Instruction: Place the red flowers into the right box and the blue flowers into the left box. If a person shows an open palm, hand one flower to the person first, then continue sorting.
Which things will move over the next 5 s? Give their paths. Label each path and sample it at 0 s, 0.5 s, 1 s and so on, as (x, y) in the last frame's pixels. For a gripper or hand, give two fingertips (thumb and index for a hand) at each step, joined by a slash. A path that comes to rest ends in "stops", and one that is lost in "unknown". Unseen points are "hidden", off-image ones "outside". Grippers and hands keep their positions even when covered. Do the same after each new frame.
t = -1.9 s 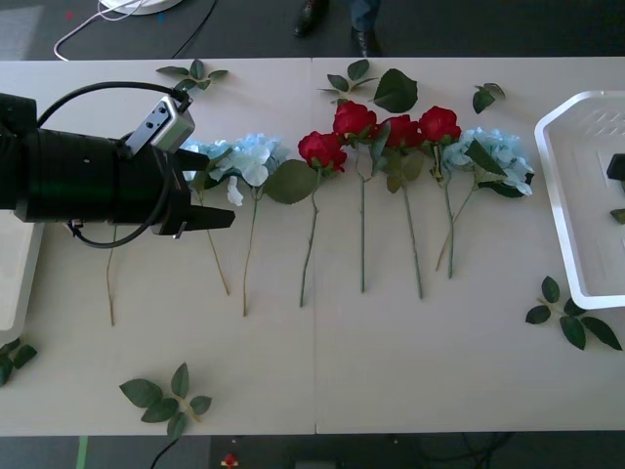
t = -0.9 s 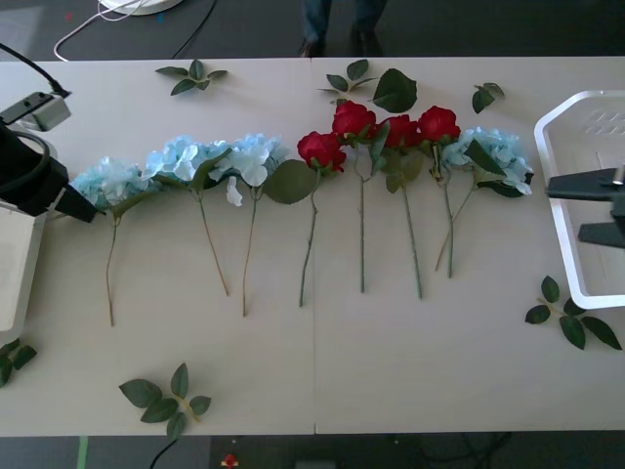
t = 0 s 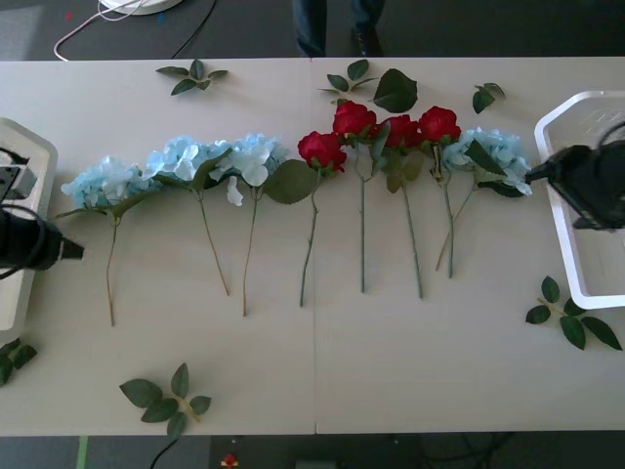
blue hydrangea: (483, 176) (483, 176) (483, 176) (480, 176) (479, 177) (482, 168) (483, 155) hidden hidden (410, 2) (391, 1)
red rose: (439, 163) (439, 163) (439, 163) (439, 163) (441, 163) (442, 161) (444, 159) (450, 164) (454, 168) stops
left gripper: (82, 249)/(81, 256) (130, 265)/(128, 271) (148, 256)/(146, 262) (148, 252)/(146, 258) (144, 250)/(142, 257) stops
right gripper: (526, 177)/(574, 225) (494, 177)/(538, 218) (466, 184)/(505, 215) (456, 187)/(483, 209) (460, 191)/(474, 203) (466, 187)/(473, 193) (466, 149)/(471, 155) (464, 85)/(468, 91) (451, 28)/(455, 35) (404, 3)/(408, 9) (398, 9)/(404, 16)
human hand: outside outside outside outside (311, 45)/(300, 103) (313, 64)/(289, 129) (333, 53)/(298, 125) (344, 51)/(320, 113) (364, 50)/(352, 97) (403, 46)/(407, 70) (387, 36)/(398, 62)

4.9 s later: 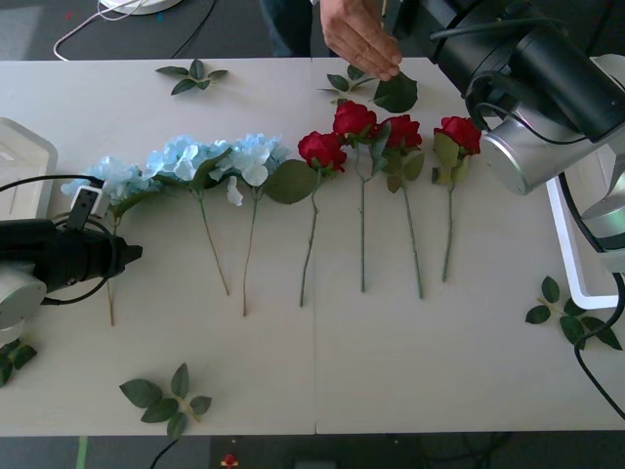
blue hydrangea: (111, 205) (111, 205) (111, 205) (103, 196) (84, 174) (64, 152) (24, 123) hidden hidden hidden hidden
red rose: (454, 168) (454, 168) (454, 168) (454, 168) (454, 168) (454, 168) (455, 169) (456, 169) (454, 160) (439, 129) (407, 74)
left gripper: (143, 249)/(141, 256) (138, 248)/(136, 254) (133, 246)/(131, 253) (118, 234)/(118, 241) (88, 205)/(92, 213) (59, 176)/(67, 185) (10, 152)/(18, 161) outside outside outside outside
right gripper: (394, 1)/(401, 8) (412, 43)/(415, 50) (429, 84)/(428, 92) (438, 118)/(439, 126) (435, 140)/(447, 149) (431, 162)/(456, 171) (437, 173)/(458, 179) (446, 175)/(456, 179) (446, 166)/(453, 170) (444, 156)/(451, 161) outside
human hand: (387, 36)/(398, 62) outside outside outside outside outside outside outside outside (221, 27)/(210, 49) (267, 42)/(257, 81)

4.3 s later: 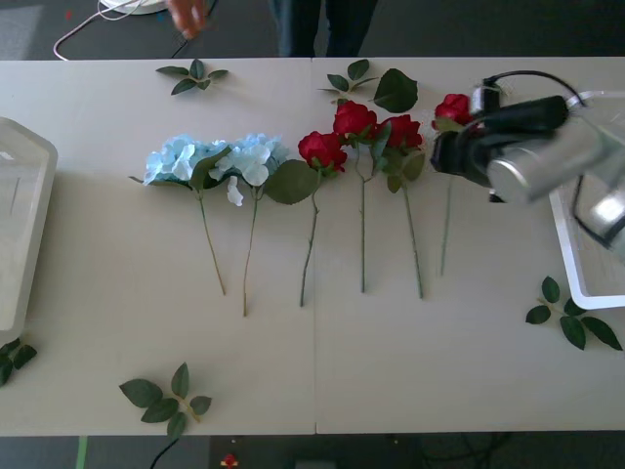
red rose: (452, 150) (420, 96) (388, 41) (363, 5) (349, 5) (331, 3) hidden hidden hidden hidden hidden
right gripper: (444, 156)/(451, 161) outside outside outside outside outside (357, 28)/(349, 35) (421, 140)/(416, 147) (407, 150)/(414, 158) (392, 161)/(412, 169) (389, 168)/(407, 175)
human hand: (202, 21)/(191, 36) (249, 36)/(238, 68) (295, 51)/(285, 100) (340, 65)/(339, 106) (342, 59)/(346, 94) (337, 48)/(343, 79) outside outside outside outside outside

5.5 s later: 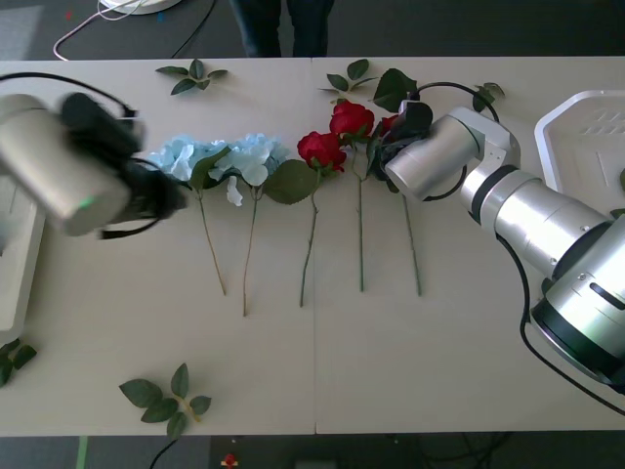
blue hydrangea: (190, 181) (190, 181) (190, 181) (190, 181) (184, 176) (172, 155) (162, 141) (156, 137) (150, 133) stops
red rose: (401, 170) (434, 146) (599, 112) hidden hidden hidden hidden hidden hidden hidden hidden
left gripper: (170, 191)/(185, 202) (194, 200)/(227, 202) (196, 207)/(229, 209) (198, 207)/(216, 208) (191, 204)/(199, 205) (176, 187)/(183, 188) (166, 175)/(173, 176) (159, 173)/(166, 174) (152, 170)/(159, 171) stops
right gripper: (395, 169)/(402, 173) (429, 147)/(436, 150) (594, 124)/(601, 129) outside outside (567, 148)/(565, 153) (523, 151)/(526, 158) (449, 157)/(461, 164) (375, 163)/(395, 171) (350, 166)/(368, 173) (358, 168)/(367, 172)
human hand: outside outside outside outside outside (279, 38)/(273, 60) (288, 32)/(271, 65) (304, 21)/(268, 75) (319, 10)/(264, 85) (321, 7)/(259, 90) (313, 10)/(254, 92)

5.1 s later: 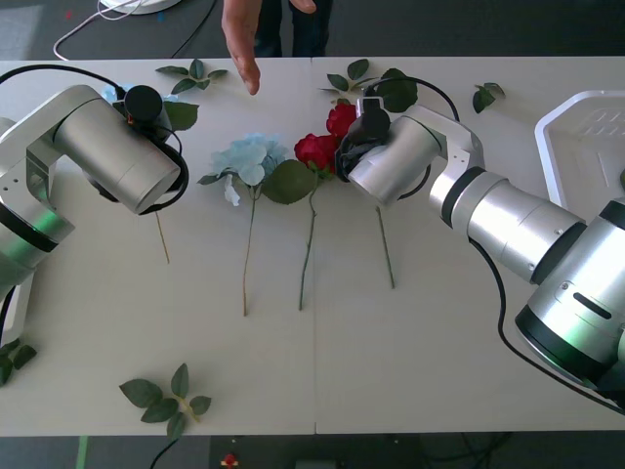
blue hydrangea: (147, 132) (147, 132) (147, 132) (147, 132) (147, 132) (147, 132) (147, 132) (147, 132) (141, 130) (34, 61) hidden
red rose: (360, 161) (377, 99) (394, 36) (365, 21) (324, 8) (302, 3) hidden hidden hidden hidden hidden
left gripper: (149, 169)/(156, 170) (149, 169)/(156, 170) (149, 169)/(156, 170) (149, 169)/(156, 170) (149, 169)/(156, 170) (149, 169)/(156, 170) (149, 169)/(156, 170) (149, 169)/(156, 170) (144, 167)/(150, 168) (33, 108)/(41, 111) outside
right gripper: (359, 168)/(366, 172) (378, 113)/(384, 118) (395, 56)/(400, 62) (363, 19)/(367, 25) (325, 4)/(327, 10) (315, 0)/(308, 4) (332, 5)/(316, 9) (395, 29)/(378, 37) (478, 70)/(452, 81) (563, 91)/(507, 136) (565, 110)/(528, 179)
human hand: (311, 11)/(253, 93) (288, 17)/(246, 94) (270, 27)/(245, 96) (320, 41)/(320, 94) (319, 43)/(338, 77) (292, 22)/(305, 47) (263, 3)/(269, 16) outside outside outside (282, 32)/(265, 75)

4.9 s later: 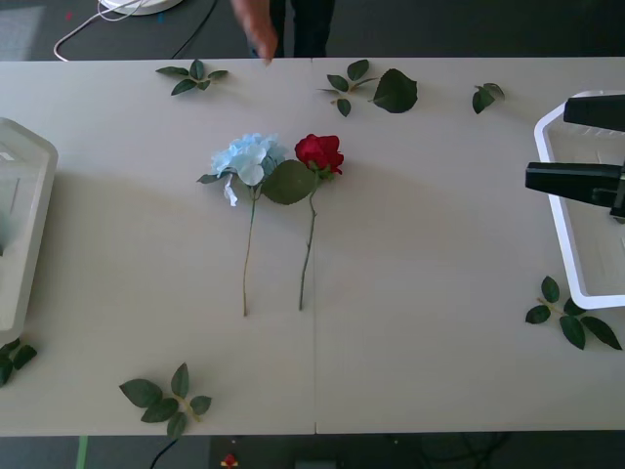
right gripper: (564, 109)/(526, 176) (566, 114)/(536, 191) (567, 124)/(538, 201) (567, 124)/(538, 201) (567, 124)/(538, 201) (569, 134)/(540, 208) (516, 159)/(483, 195) (445, 163)/(419, 187) (373, 161)/(357, 181) (323, 165)/(321, 181) (306, 175)/(322, 189)
human hand: (273, 34)/(268, 64) (315, 21)/(253, 119) (289, 50)/(233, 139) (282, 53)/(227, 139) (281, 49)/(224, 140) (279, 44)/(221, 138) (278, 45)/(221, 138) (278, 47)/(225, 138) (279, 49)/(228, 138) (272, 51)/(224, 139) (253, 53)/(207, 138)

